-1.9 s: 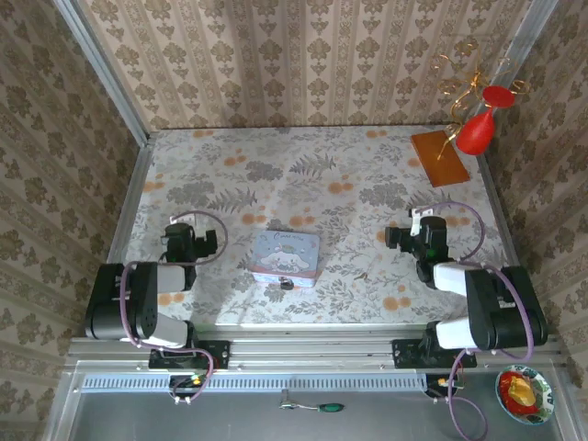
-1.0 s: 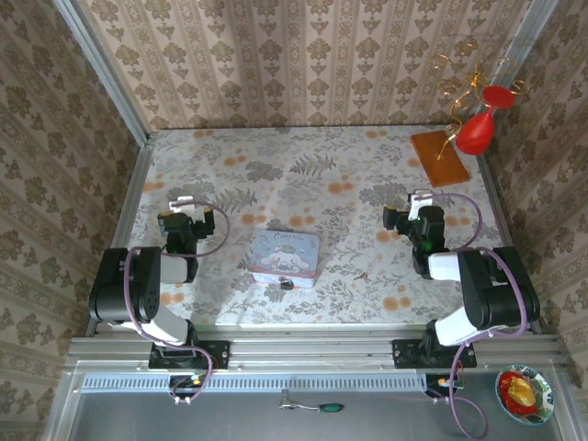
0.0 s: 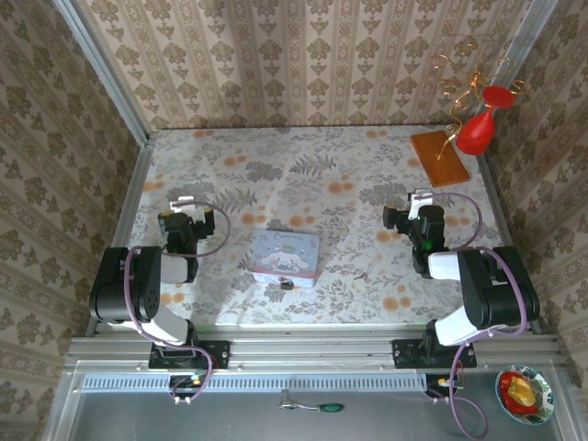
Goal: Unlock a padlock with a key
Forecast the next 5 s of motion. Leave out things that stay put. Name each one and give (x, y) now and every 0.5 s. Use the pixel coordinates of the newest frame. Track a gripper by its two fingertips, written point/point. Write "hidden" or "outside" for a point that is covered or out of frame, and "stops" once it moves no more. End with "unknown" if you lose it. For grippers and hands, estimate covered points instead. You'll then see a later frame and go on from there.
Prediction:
light blue cartoon tin box: (285, 258) (285, 258) (285, 258) (285, 258) (285, 258) (285, 258) (286, 257) (290, 247) (296, 225) (298, 219) (298, 219)
small metal padlock: (287, 284) (287, 284) (287, 284) (287, 284) (287, 284) hidden hidden hidden hidden (299, 243) (299, 243)
robot's left gripper: (171, 210)/(204, 207) (157, 196)/(193, 188) (154, 225)/(176, 203) (227, 228)/(258, 225) (248, 264)/(280, 274) (252, 273)/(283, 286) (252, 269)/(283, 280) (248, 263)/(281, 268) (261, 239)/(294, 239) (268, 245)/(299, 247) (266, 242)/(296, 242)
robot's right gripper: (391, 205)/(423, 204) (392, 198)/(426, 195) (406, 201)/(436, 212) (362, 237)/(391, 240) (351, 246)/(382, 247) (346, 248)/(378, 247) (344, 250)/(376, 248) (345, 250)/(377, 249) (346, 255)/(374, 255) (357, 267)/(369, 267) (360, 270)/(368, 270)

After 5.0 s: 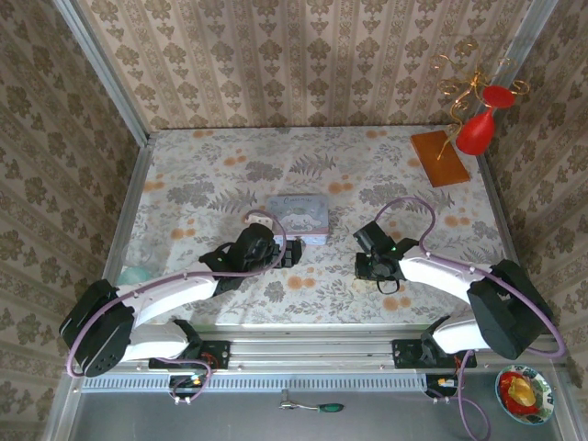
robot's left gripper: (266, 242)/(296, 242) (266, 242)/(296, 242) (266, 241)/(296, 242) (265, 240)/(295, 241) (263, 241)/(293, 241) (264, 241)/(294, 241) (295, 245)/(318, 259) (321, 247)/(328, 264) (322, 250)/(326, 260) (321, 247)/(324, 254) (317, 249)/(317, 250)
robot's right gripper: (360, 270)/(368, 270) (361, 272)/(366, 272) (363, 273)/(372, 273) (361, 281)/(373, 279) (366, 278)/(371, 277) (367, 274)/(367, 274) (352, 250)/(352, 250) (332, 245)/(333, 245) (323, 243)/(324, 243) stops

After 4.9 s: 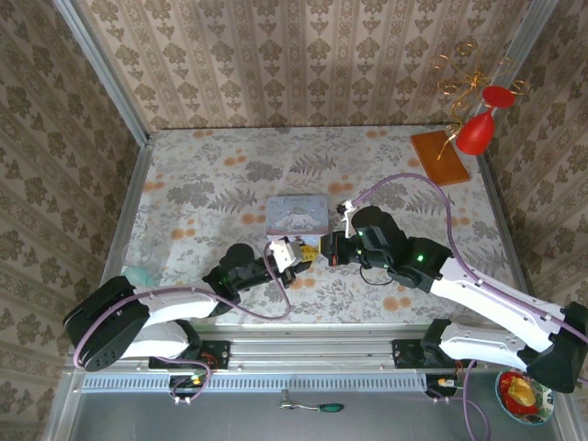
small metal key: (318, 247) hidden hidden hidden hidden hidden (317, 249) (322, 247) (326, 238) (325, 208) hidden
robot's left gripper: (318, 250)/(318, 251) (310, 244)/(310, 244) (307, 244)/(308, 245) (310, 248)/(310, 249) (311, 248)/(311, 249) (312, 248)/(312, 249) (311, 247)/(312, 248) (307, 237)/(313, 249) (274, 221)/(289, 231) (261, 221)/(277, 228) (255, 225)/(272, 231)
robot's right gripper: (319, 242)/(320, 242) (322, 238)/(333, 238) (324, 239)/(331, 242) (317, 241)/(324, 246) (315, 246)/(321, 250) (316, 249)/(319, 251) (318, 248)/(319, 249) (321, 248)/(322, 248) (338, 236)/(339, 236) (326, 204)/(342, 208) (319, 206)/(334, 207)

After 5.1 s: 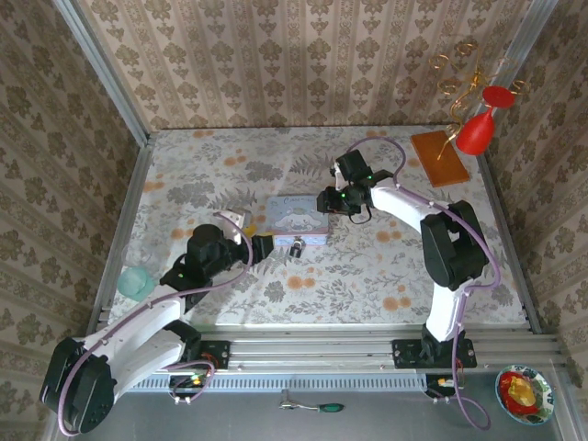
small metal key: hidden hidden hidden (302, 216) (303, 210) (305, 208) (305, 207) (306, 206) (305, 205) (307, 211) (313, 222)
robot's left gripper: (255, 226)/(272, 232) (256, 227)/(273, 233) (260, 224)/(275, 229) (292, 218)/(299, 217) (297, 213)/(299, 210) (300, 207)/(300, 205) (302, 207)/(302, 205) (303, 208)/(304, 206) (304, 208)/(304, 207) (301, 206)/(301, 206) (290, 202)/(291, 202)
robot's right gripper: (320, 207)/(332, 207) (325, 204)/(326, 204) (329, 204)/(329, 204) (304, 215)/(304, 215) (306, 210)/(307, 210) (308, 208)/(308, 208) (308, 207)/(308, 207) (310, 206)/(310, 206) (309, 204)/(309, 205) (308, 204)/(309, 205) (327, 210)/(337, 212)

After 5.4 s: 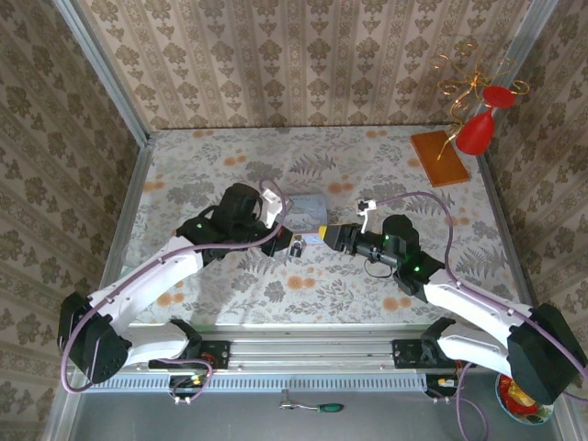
small metal key: (317, 231) (308, 239) (304, 244) (301, 241) (301, 237) (305, 236) (308, 234) (318, 241) (320, 243) stops
robot's left gripper: (293, 234)/(294, 235) (299, 243)/(300, 243) (301, 243)/(302, 244) (303, 239)/(303, 240) (301, 229)/(302, 229) (304, 229)/(304, 230) (275, 216)/(288, 222) (280, 241)/(297, 245) (284, 243)/(302, 247) (289, 233)/(307, 235) (281, 244)/(299, 245)
robot's right gripper: (320, 228)/(328, 227) (310, 238)/(314, 235) (307, 245)/(310, 241) (307, 248)/(307, 248) (305, 240)/(306, 239) (309, 240)/(309, 240) (312, 235)/(313, 235) (323, 248)/(323, 248) stops

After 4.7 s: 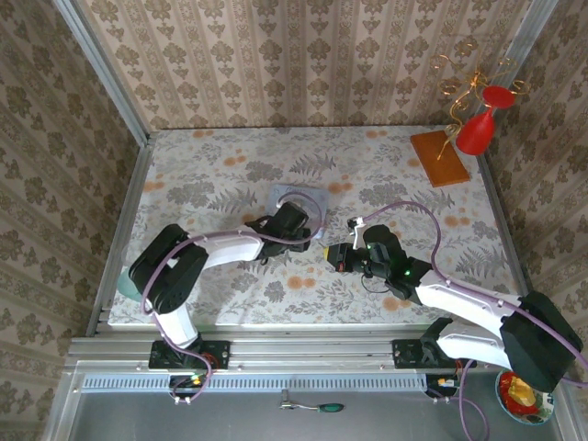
robot's left gripper: (287, 232)/(306, 234) (279, 242)/(296, 243) (289, 234)/(302, 234) (295, 234)/(300, 233) (300, 237)/(303, 236) (305, 238)/(308, 237) (307, 234)/(309, 232) stops
robot's right gripper: (325, 251)/(326, 251) (323, 252)/(323, 252) (321, 254)/(321, 254) (321, 256)/(321, 256) (325, 257)/(325, 258) (322, 259)/(322, 260) (317, 258)/(318, 259) (315, 254)/(315, 255) stops

